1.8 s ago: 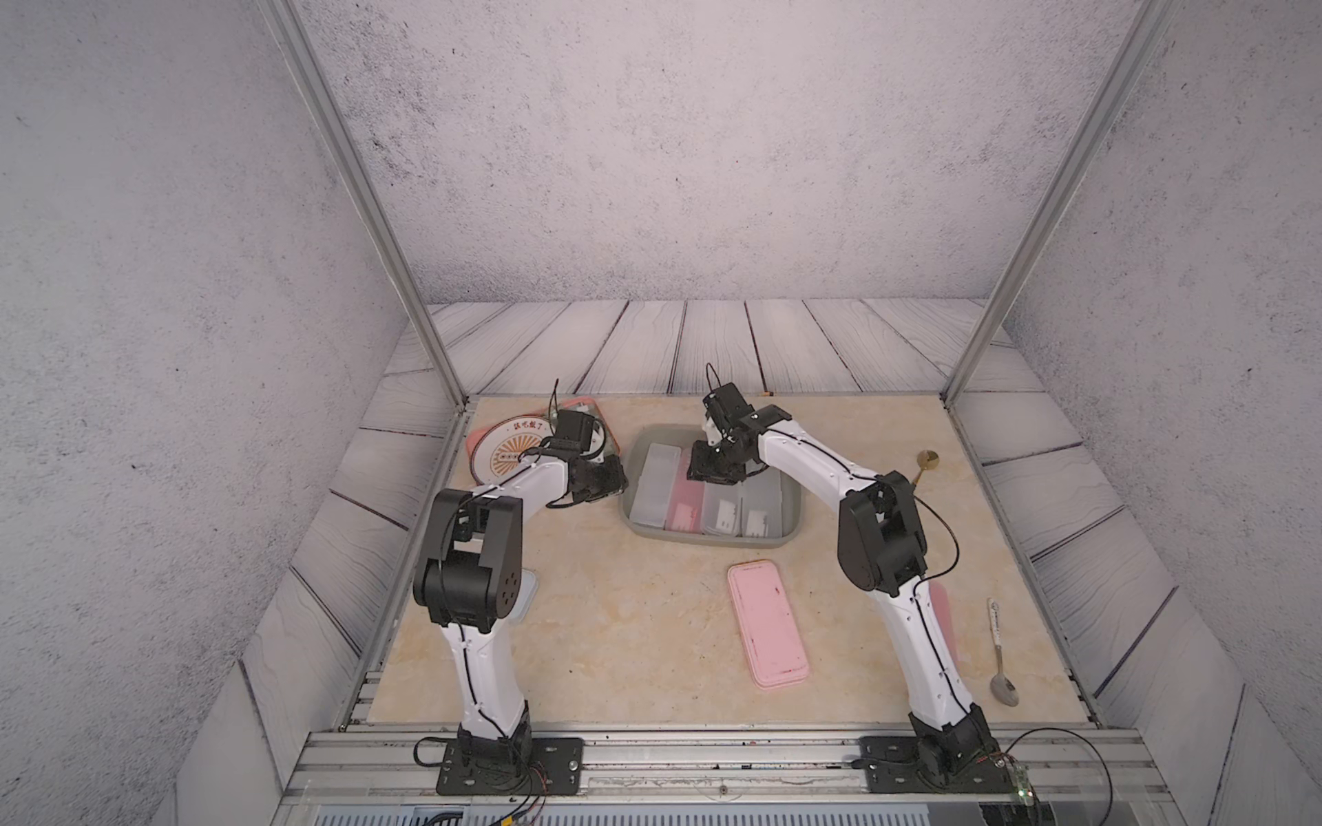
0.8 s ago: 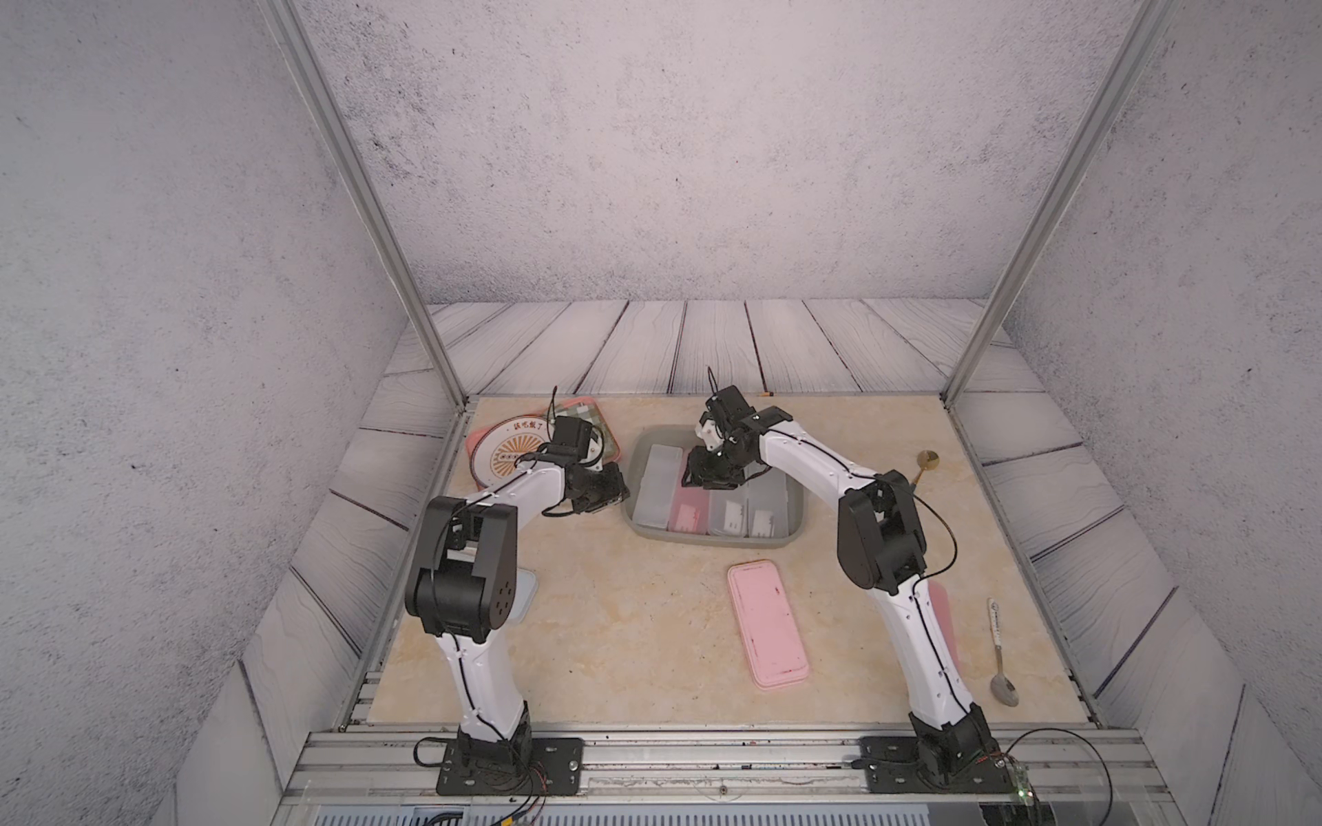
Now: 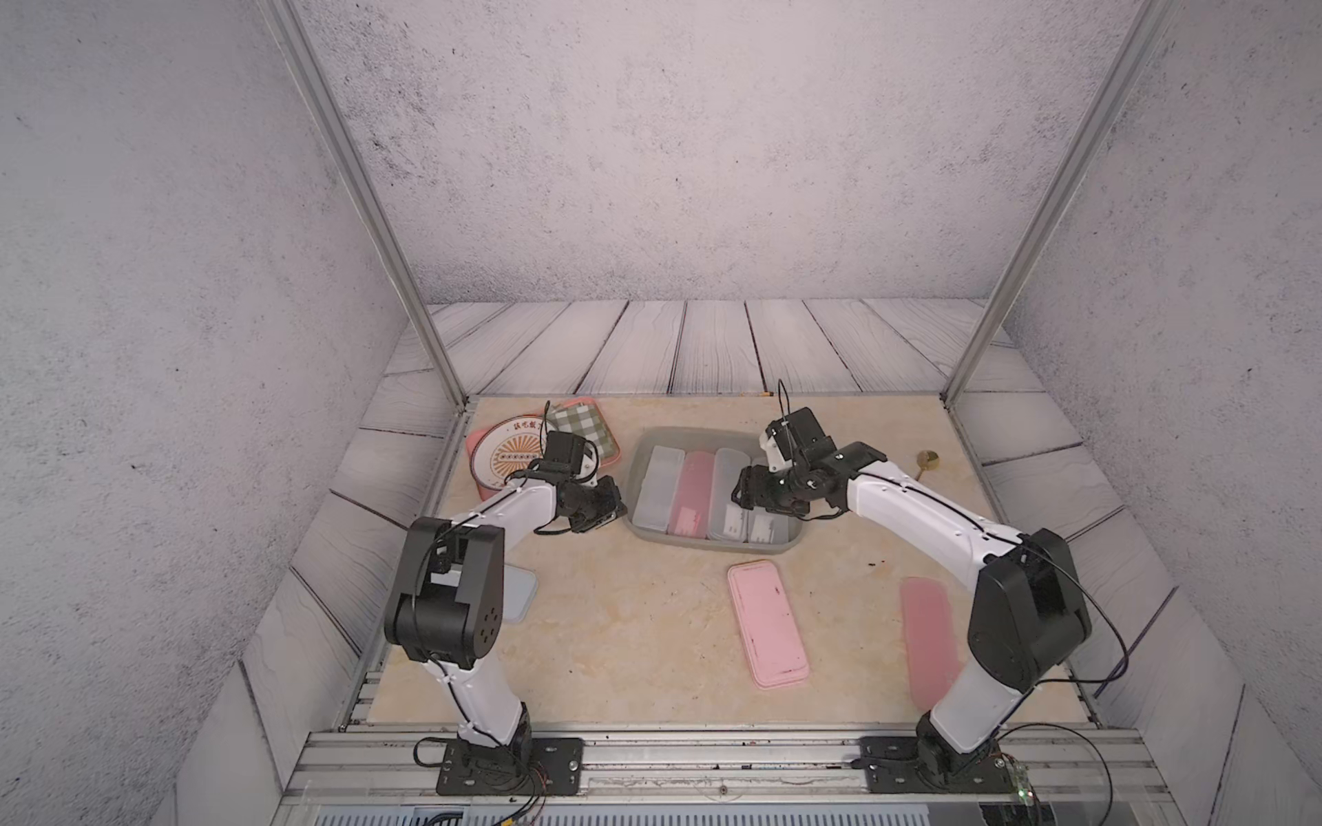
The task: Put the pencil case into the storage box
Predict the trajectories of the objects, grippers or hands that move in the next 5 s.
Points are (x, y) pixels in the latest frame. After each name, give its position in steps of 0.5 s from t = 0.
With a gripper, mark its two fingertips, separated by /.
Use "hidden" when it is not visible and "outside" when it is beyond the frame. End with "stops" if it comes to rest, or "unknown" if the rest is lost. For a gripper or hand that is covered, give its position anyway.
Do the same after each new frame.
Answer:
light pink pencil case: (766, 622) (766, 631) (766, 636) (766, 636) (766, 636) (761, 635) (754, 634) (764, 632) (721, 555) (678, 477) (653, 494)
robot's left gripper: (623, 512)/(626, 510) (607, 539)/(611, 537) (581, 500)/(628, 492) (611, 605)/(647, 595) (696, 617)/(721, 611) (716, 620)/(734, 617) (715, 614)/(724, 611) (693, 614)/(714, 616) (577, 492)/(630, 507) (535, 504)/(586, 531) (548, 507)/(595, 537)
robot's right gripper: (732, 498)/(765, 500) (801, 517)/(841, 522) (812, 612)/(871, 612) (805, 626)/(849, 640) (789, 631)/(824, 642) (763, 622)/(789, 631) (752, 625)/(765, 633) (767, 624)/(775, 630) (760, 522)/(768, 527) (676, 469)/(685, 475) (648, 487)/(657, 493)

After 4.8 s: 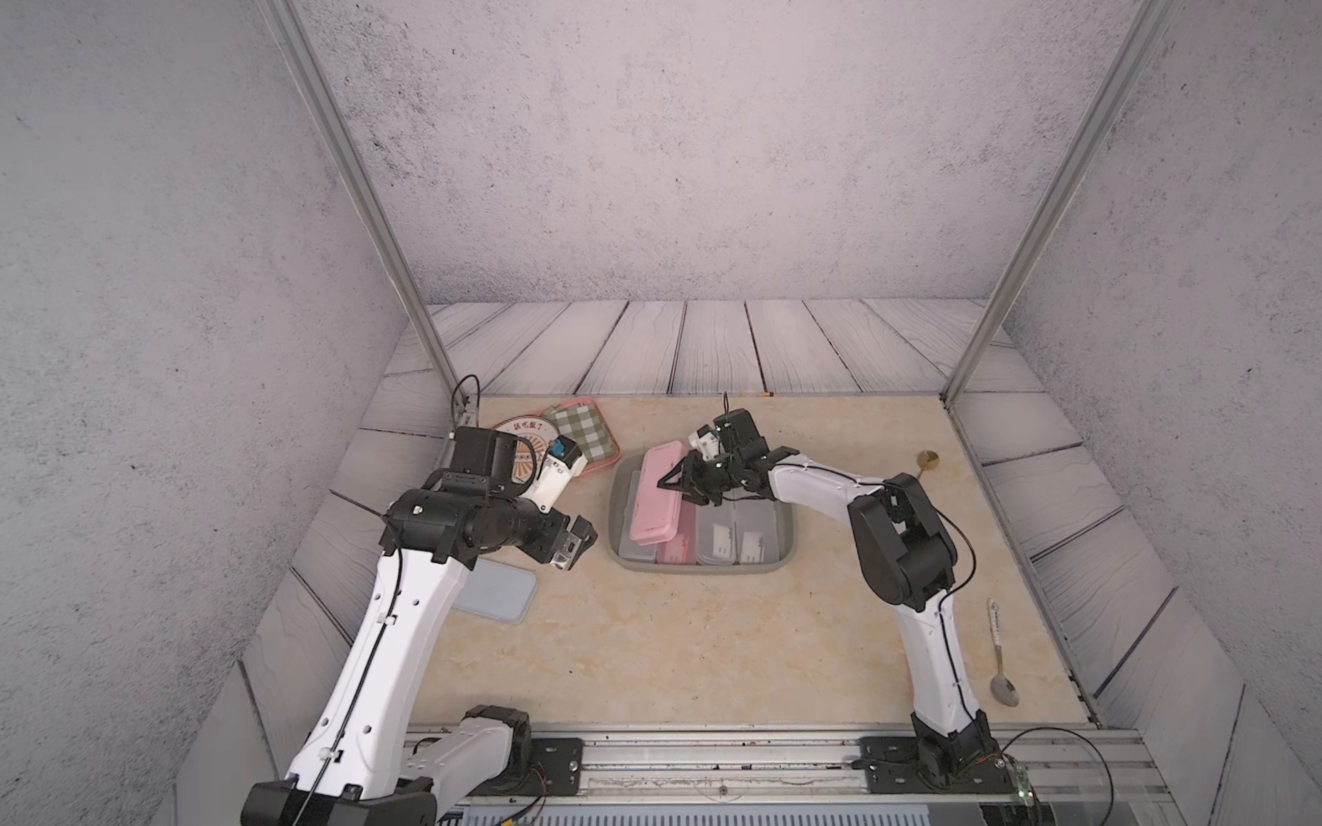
light blue pencil case: (477, 584) (477, 584) (477, 584) (477, 584) (477, 584) (477, 584) (483, 580) (498, 568) (540, 564) (566, 562) (565, 564)
robot's left gripper: (548, 508)/(595, 538) (544, 506)/(592, 536) (539, 504)/(588, 534) (520, 503)/(577, 528) (451, 534)/(514, 521) (442, 604)/(485, 559) (440, 602)/(483, 562) (473, 582)/(504, 556) (540, 583)/(561, 572) (517, 575)/(555, 545) (528, 568)/(548, 546)
robot's right gripper: (656, 485)/(665, 491) (643, 491)/(651, 497) (641, 488)/(664, 501) (648, 490)/(678, 502) (686, 463)/(713, 469) (707, 512)/(734, 520) (692, 529)/(717, 533) (666, 542)/(692, 544) (657, 565)/(688, 566) (591, 595)/(619, 588) (565, 572)/(589, 563)

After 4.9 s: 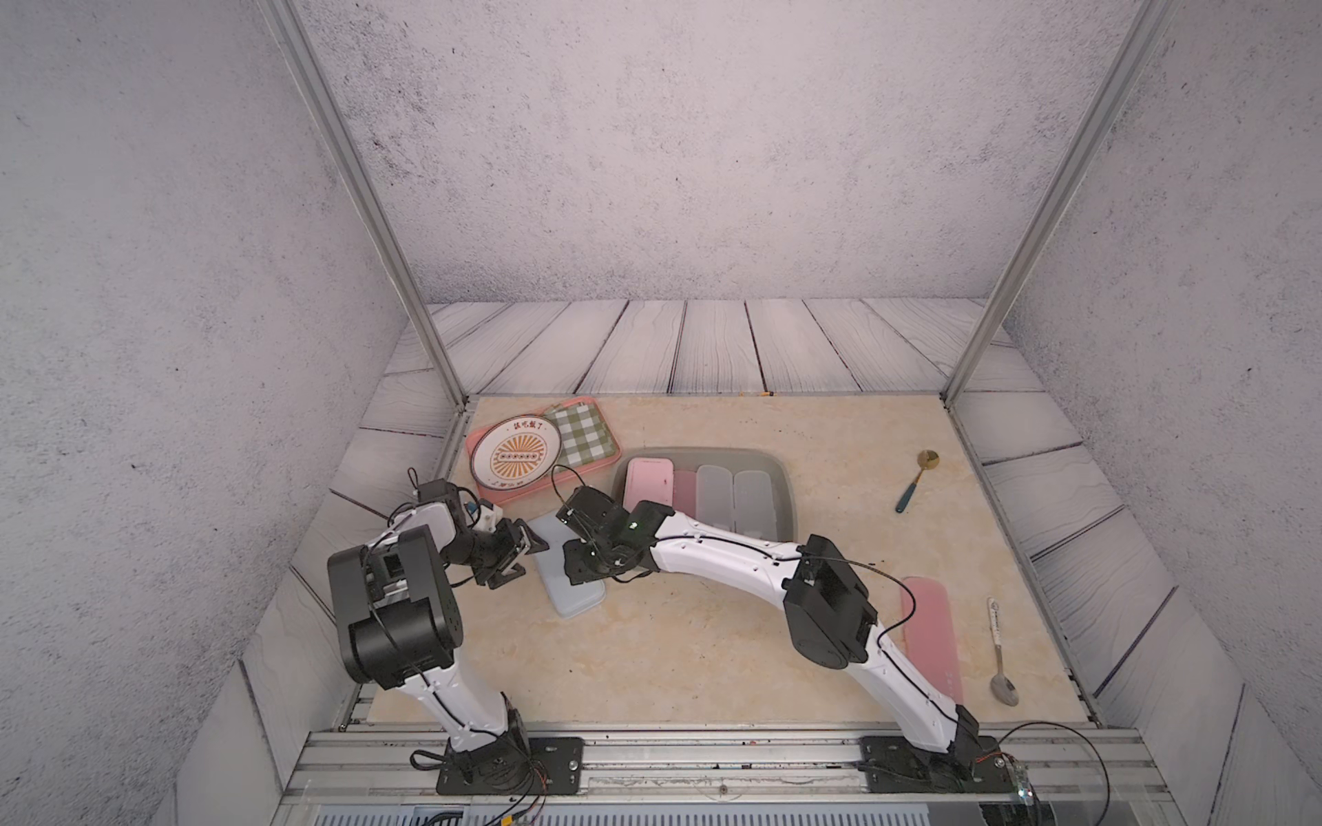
light blue pencil case: (566, 564) (562, 564) (556, 562) (545, 558) (551, 563) (555, 562) (558, 558) (541, 545) (602, 514) (687, 496) (742, 494)
robot's left gripper: (526, 571)/(548, 547) (537, 579)/(555, 557) (536, 577)/(551, 551) (534, 576)/(549, 551) (536, 579)/(548, 559) (538, 571)/(548, 554) (542, 567)/(549, 554) (530, 555)/(538, 545) (562, 511)/(569, 503) (684, 489)/(695, 484) (728, 492)/(740, 486)
robot's right gripper: (564, 572)/(589, 564) (567, 571)/(595, 562) (556, 577)/(579, 572) (558, 561)/(568, 562) (562, 568)/(572, 568) (562, 573)/(578, 572) (561, 571)/(579, 570) (568, 571)/(592, 570) (658, 511)/(687, 505) (800, 555)/(834, 553) (795, 556)/(831, 557)

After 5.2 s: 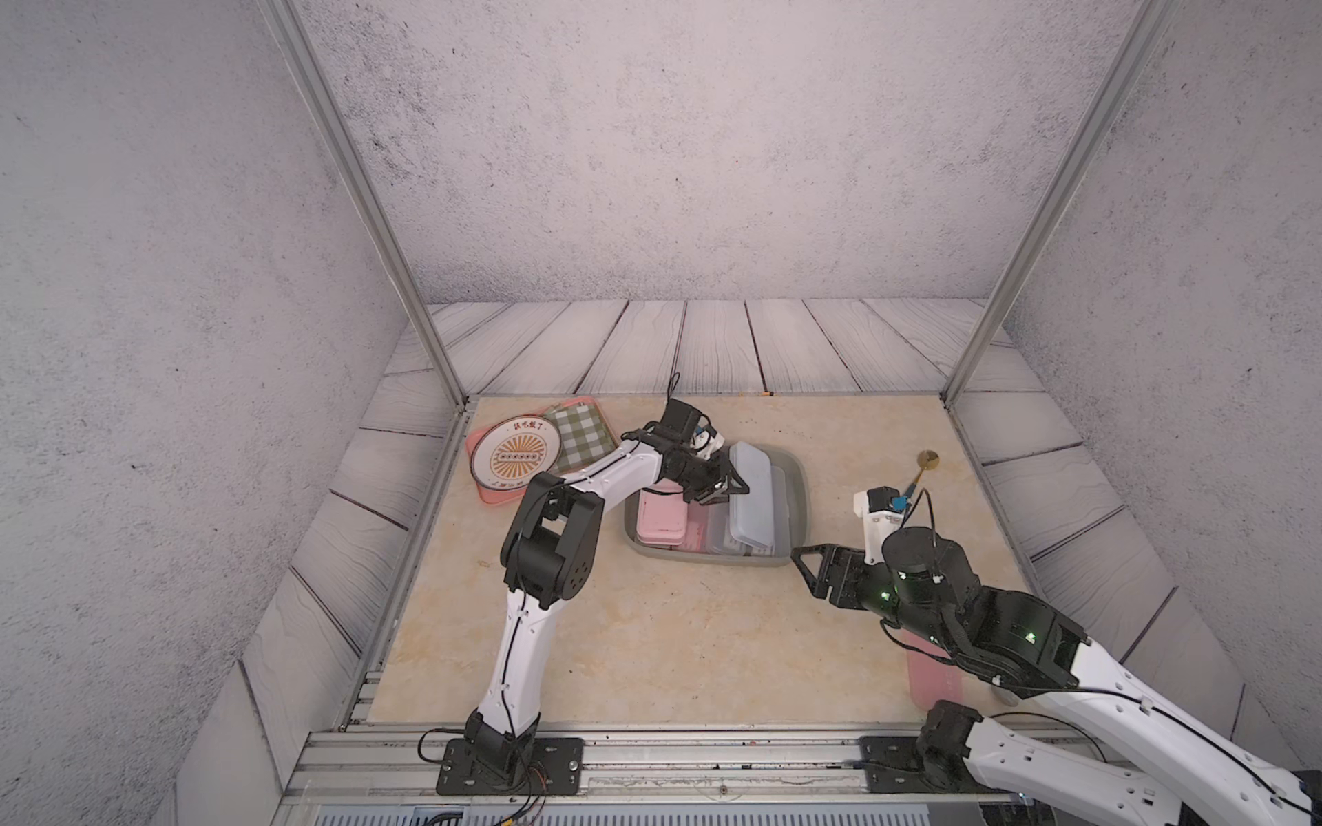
dark pink translucent pencil case: (932, 642) (932, 642) (932, 642) (932, 642) (932, 642) (932, 642) (901, 637) (854, 617) (845, 613) stops
robot's left gripper: (738, 496)/(749, 490) (757, 500)/(768, 492) (744, 510)/(767, 497) (717, 491)/(763, 486) (675, 492)/(722, 516) (648, 498)/(688, 538) (622, 482)/(658, 528) (623, 484)/(660, 530) (629, 494)/(670, 536) stops
robot's right gripper: (793, 555)/(829, 556) (793, 555)/(829, 557) (789, 555)/(826, 557) (805, 550)/(845, 555) (889, 530)/(945, 563) (915, 583)/(958, 628) (884, 598)/(925, 641) (827, 580)/(876, 612) (823, 599)/(873, 634) (812, 603)/(861, 636) (823, 609)/(862, 633)

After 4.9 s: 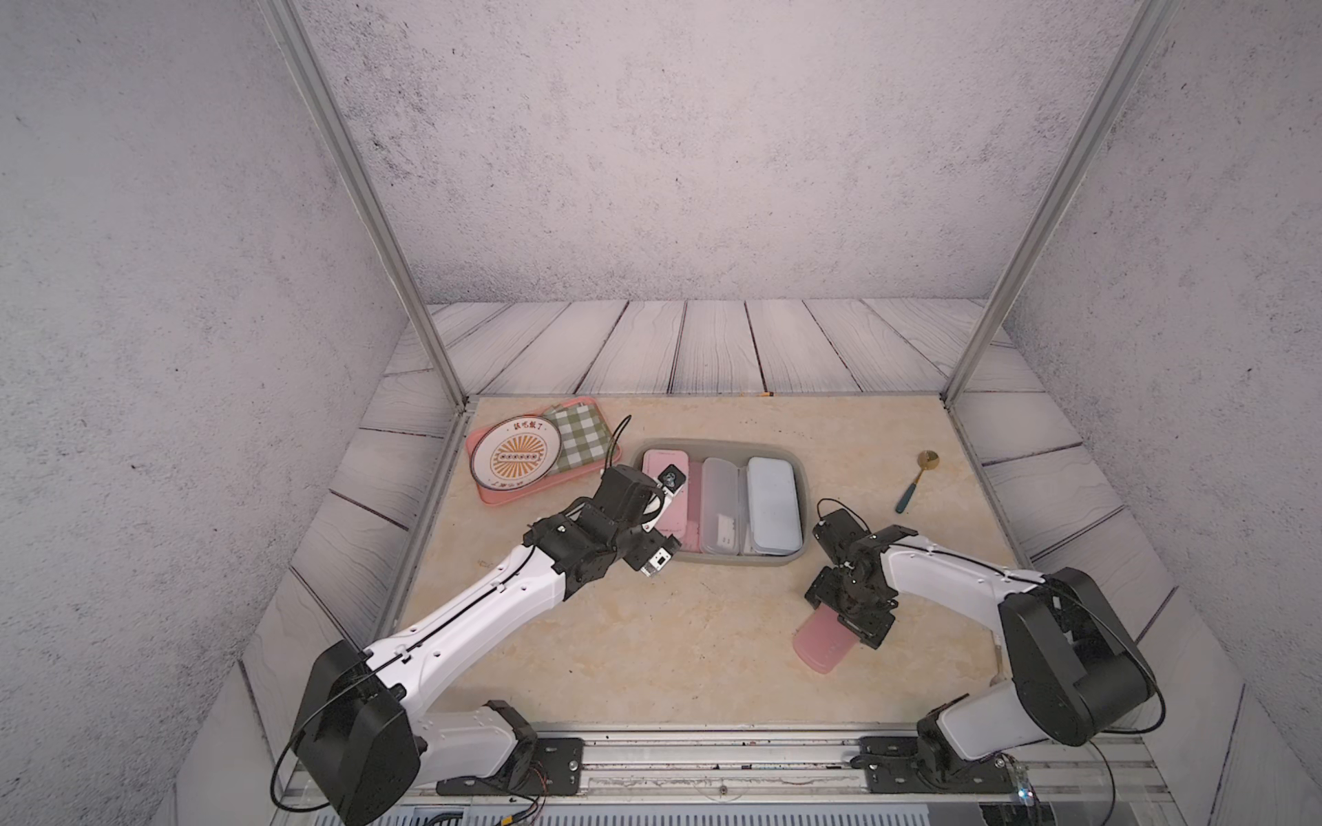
dark pink translucent pencil case: (847, 613) (849, 584) (786, 507) (732, 489) (724, 493) stops
robot's left gripper: (625, 499)/(668, 539) (611, 495)/(655, 532) (583, 525)/(621, 560) (595, 512)/(623, 552) (588, 512)/(618, 550) (588, 512)/(618, 550) (589, 514)/(619, 551) (589, 514)/(620, 551) (591, 515)/(621, 552) (556, 506)/(602, 529) (517, 504)/(571, 505)
robot's right gripper: (819, 609)/(864, 637) (828, 589)/(870, 613) (767, 502)/(809, 508) (701, 491)/(739, 490) (700, 500)/(737, 499) (700, 494)/(746, 491) (699, 482)/(733, 481) (678, 491)/(705, 492) (679, 501)/(706, 501) (693, 467)/(739, 463) (883, 477)/(954, 477)

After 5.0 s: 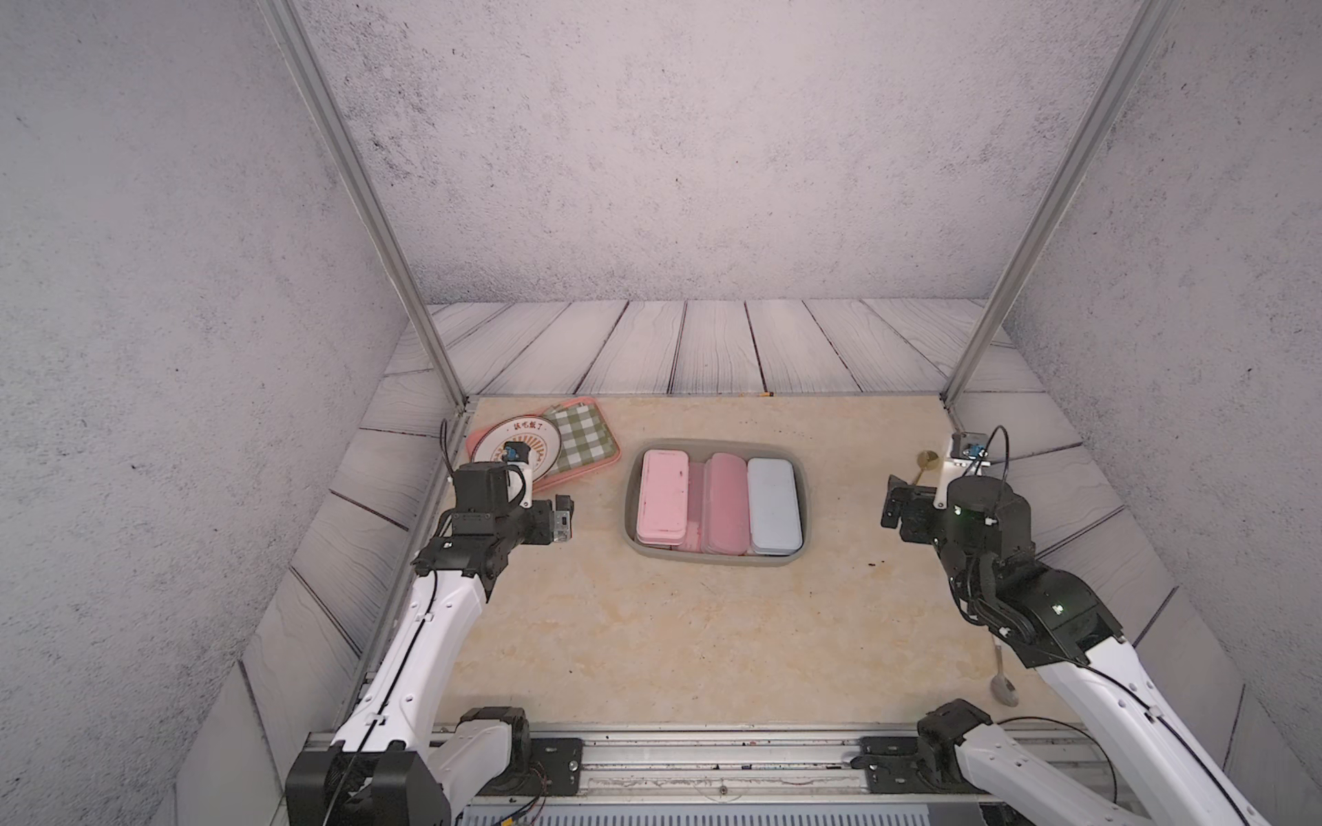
robot's left gripper: (516, 504)/(571, 505) (520, 512)/(572, 514) (517, 499)/(568, 499) (510, 499)/(562, 498) (516, 514)/(567, 515) (511, 499)/(562, 498) (505, 503)/(557, 500) (504, 503)/(556, 500) (504, 503)/(556, 500) (498, 532)/(551, 526) (494, 518)/(547, 511)
robot's right gripper: (891, 481)/(963, 483) (913, 532)/(976, 546) (872, 510)/(926, 512) stops

